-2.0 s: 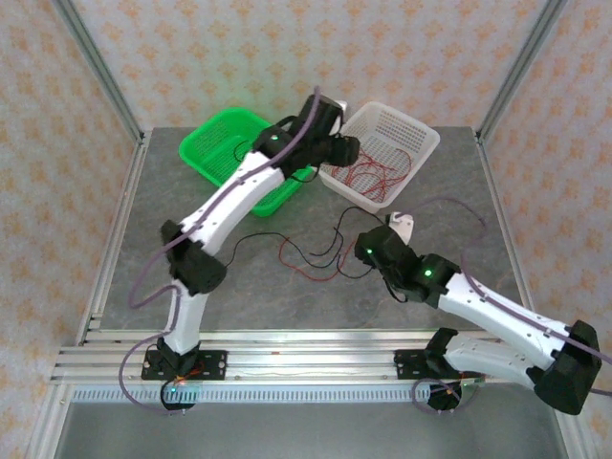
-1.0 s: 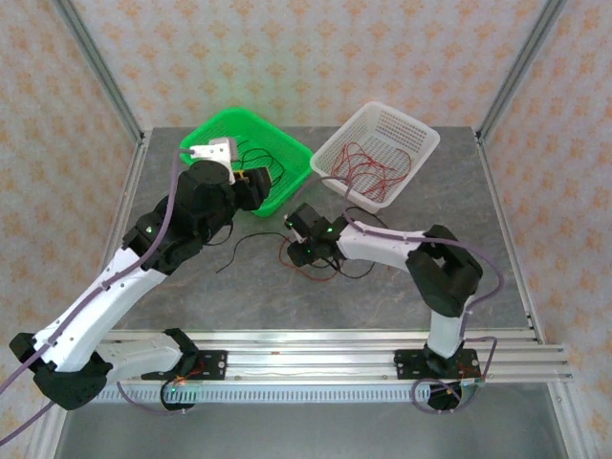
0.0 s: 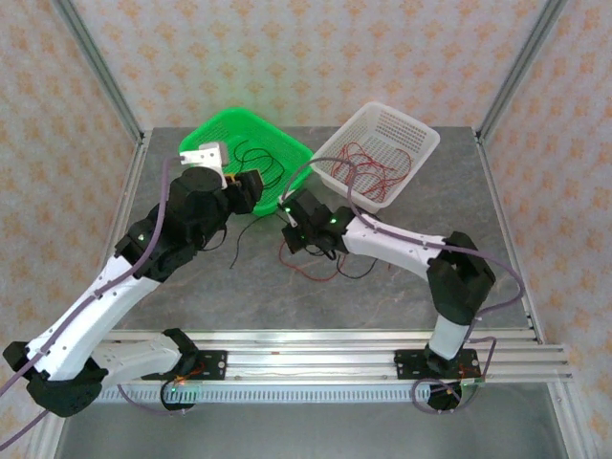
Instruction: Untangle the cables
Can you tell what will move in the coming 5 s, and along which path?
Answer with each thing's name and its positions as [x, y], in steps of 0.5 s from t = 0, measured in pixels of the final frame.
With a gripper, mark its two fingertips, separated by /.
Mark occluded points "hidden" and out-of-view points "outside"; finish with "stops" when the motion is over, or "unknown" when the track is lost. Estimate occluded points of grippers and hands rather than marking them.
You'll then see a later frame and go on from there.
black cable: [283, 237] [272, 202] [261, 167] [253, 155] [251, 162] [252, 168] stops
robot's left gripper: [233, 175]/[254, 172] [214, 176]/[235, 171] [193, 179]/[214, 174] [188, 183]/[210, 177] [186, 183]/[208, 177] [188, 183]/[210, 177] [200, 188]/[221, 183] [215, 201]/[241, 197] [235, 234]/[257, 229] [258, 270]/[276, 263] [282, 266]/[299, 259]
robot's right gripper: [292, 232]/[293, 232] [288, 194]/[289, 194] [278, 144]/[279, 144] [259, 141]/[260, 140] [259, 155]/[259, 155] [254, 169]/[268, 168] [250, 172]/[275, 170] [275, 177]/[302, 175] [327, 197]/[353, 198] [336, 219]/[362, 217] [348, 226]/[373, 224]

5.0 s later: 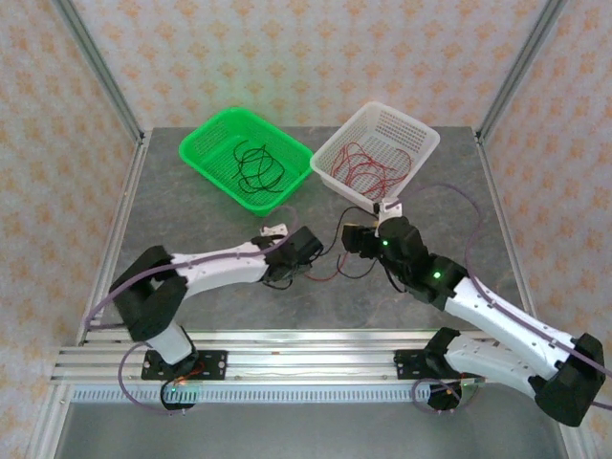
red cable: [335, 258] [335, 258] [335, 258] [334, 259] [334, 259] [334, 260] [337, 227] [339, 194] [342, 161] stops
black cable: [354, 243] [354, 243] [354, 243] [353, 242] [353, 242] [352, 241] [347, 234] [342, 227] [337, 220] [339, 227] [340, 228]
robot's left gripper: [283, 266]/[300, 259] [292, 266]/[309, 260] [291, 267]/[308, 263] [292, 275]/[309, 272] [306, 270]/[306, 270] [295, 254]/[295, 254] [310, 217]/[310, 217] [327, 182]/[327, 182] [341, 136]/[341, 136] [346, 136]/[346, 136] [345, 134]/[345, 134]
robot's right gripper: [348, 226]/[374, 224] [364, 229]/[390, 229] [365, 230]/[391, 230] [367, 230]/[393, 229] [371, 232]/[397, 233] [376, 234]/[402, 236] [381, 232]/[407, 237] [386, 227]/[410, 235] [390, 224]/[412, 235] [367, 229]/[387, 245] [356, 232]/[373, 246]

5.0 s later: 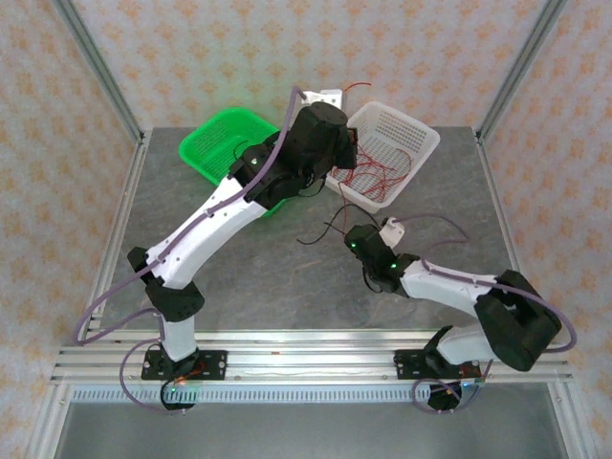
red cable: [344, 161] [342, 143] [323, 96] [316, 94] [332, 109] [363, 134] [377, 155] [371, 169] stops
robot's left gripper: [345, 134]/[345, 134] [338, 120]/[338, 120] [316, 91]/[316, 91] [293, 79]/[293, 79] [324, 72]/[324, 72] [356, 107]/[356, 107] [363, 147]/[363, 147] [346, 157]/[363, 164] [345, 134]/[372, 145] [316, 113]/[353, 123] [275, 150]/[310, 156]
robot's right gripper: [356, 232]/[373, 246] [353, 247]/[369, 259] [349, 248]/[368, 259] [346, 253]/[367, 262] [355, 248]/[375, 258] [364, 255]/[384, 265] [366, 259]/[386, 269] [366, 259]/[386, 269] [365, 261]/[386, 271] [368, 264]/[386, 278] [359, 253]/[375, 266]

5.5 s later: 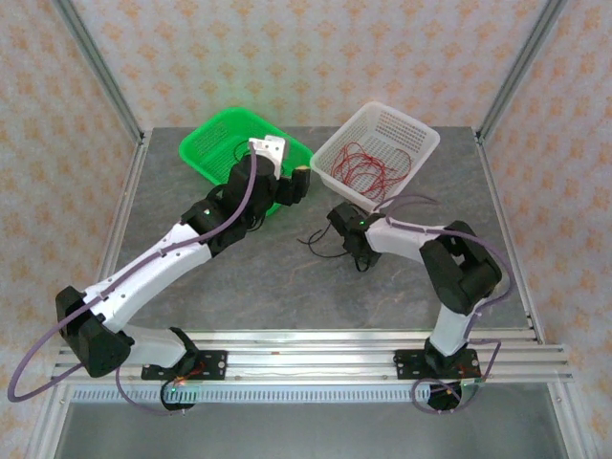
black cable: [339, 233] [337, 234] [334, 235] [330, 236] [326, 237] [324, 231] [321, 217] [318, 203] [301, 172] [285, 145] [272, 142]
robot's left gripper: [270, 161]/[302, 168] [269, 165]/[300, 172] [259, 164]/[289, 168] [266, 215]/[292, 219] [284, 222]/[309, 228] [303, 215]/[308, 215] [294, 188]/[294, 188] [289, 169]/[289, 169] [267, 121]/[267, 121] [256, 90]/[256, 90] [246, 99]/[246, 99]
robot's right gripper: [358, 246]/[371, 253] [368, 250]/[368, 251] [365, 248]/[365, 248] [358, 221]/[358, 221] [351, 219]/[351, 219] [352, 217]/[353, 217] [365, 227]/[366, 227] [355, 227]/[367, 226] [359, 231]/[373, 230] [367, 242]/[380, 242] [367, 246]/[380, 246]

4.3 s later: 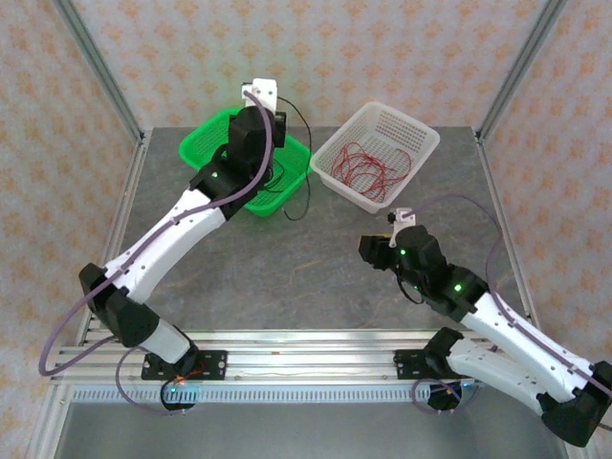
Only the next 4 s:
black cable: [292, 153] [275, 134] [266, 153] [259, 164] [255, 169] stops
robot's left gripper: [257, 102]/[257, 102] [251, 87]/[251, 87] [243, 123]/[243, 123] [222, 150]/[223, 150] [216, 155]/[234, 149] [167, 130]/[194, 118] [141, 228]/[174, 209] [161, 221]/[194, 208] [171, 215]/[205, 207]
robot's right gripper: [363, 237]/[376, 237] [368, 245]/[380, 246] [365, 247]/[377, 248] [364, 247]/[377, 248] [364, 248]/[376, 249] [383, 240]/[412, 246] [435, 226]/[463, 242] [417, 215]/[445, 221] [416, 207]/[448, 214]

